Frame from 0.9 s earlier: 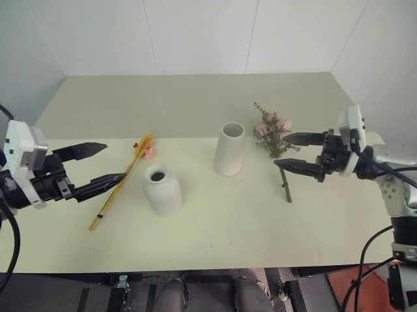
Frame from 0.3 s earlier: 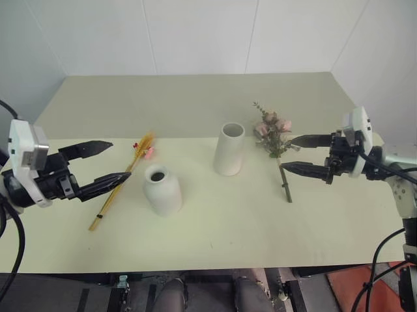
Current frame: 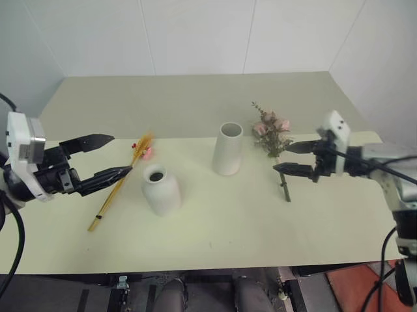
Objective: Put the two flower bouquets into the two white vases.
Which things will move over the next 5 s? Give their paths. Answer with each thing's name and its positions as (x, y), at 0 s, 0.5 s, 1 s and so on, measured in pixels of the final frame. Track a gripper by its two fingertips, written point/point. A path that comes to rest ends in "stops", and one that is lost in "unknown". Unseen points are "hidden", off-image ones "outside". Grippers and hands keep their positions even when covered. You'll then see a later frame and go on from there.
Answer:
pink rose bouquet: (274, 141) (274, 141) (277, 108) (276, 29) (243, 18) (232, 39) (229, 55) (215, 65) (214, 69) (221, 73) (223, 75)
left gripper: (115, 137)/(133, 167) (124, 133)/(139, 165) (127, 131)/(141, 164) (122, 126)/(137, 157) (121, 124)/(136, 155) (122, 123)/(137, 155) (122, 123)/(137, 155) (112, 135)/(131, 160) (104, 152)/(127, 169) (115, 162)/(133, 171) (118, 168)/(134, 181)
right gripper: (284, 148)/(272, 167) (276, 142)/(270, 164) (272, 113)/(271, 129) (267, 49)/(264, 51) (235, 42)/(231, 42) (224, 70)/(220, 70) (223, 90)/(218, 90) (244, 108)/(229, 117) (260, 125)/(247, 145) (263, 139)/(259, 166) (261, 143)/(259, 171)

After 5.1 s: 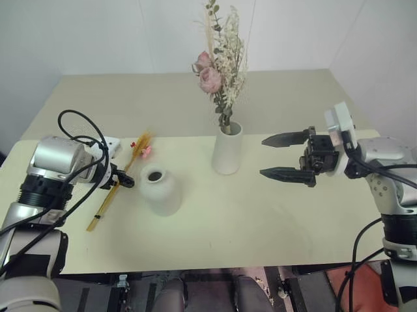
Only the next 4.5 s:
yellow wheat bouquet: (125, 174) (126, 173) (108, 72) (136, 60) (139, 69) (139, 69) (138, 72) (139, 80) (149, 103) (162, 127)
left gripper: (118, 169)/(134, 184) (124, 179)/(130, 183) (115, 81)/(119, 83) (143, 64)/(148, 66) (149, 80)/(153, 82) (150, 81)/(154, 83) (149, 83)/(153, 85) (149, 91)/(154, 93) (149, 110)/(156, 116) (150, 128)/(158, 139)
right gripper: (261, 143)/(259, 172) (259, 146)/(258, 175) (260, 147)/(259, 175) (257, 150)/(255, 178) (260, 150)/(257, 178) (259, 150)/(256, 177) (258, 153)/(255, 179) stops

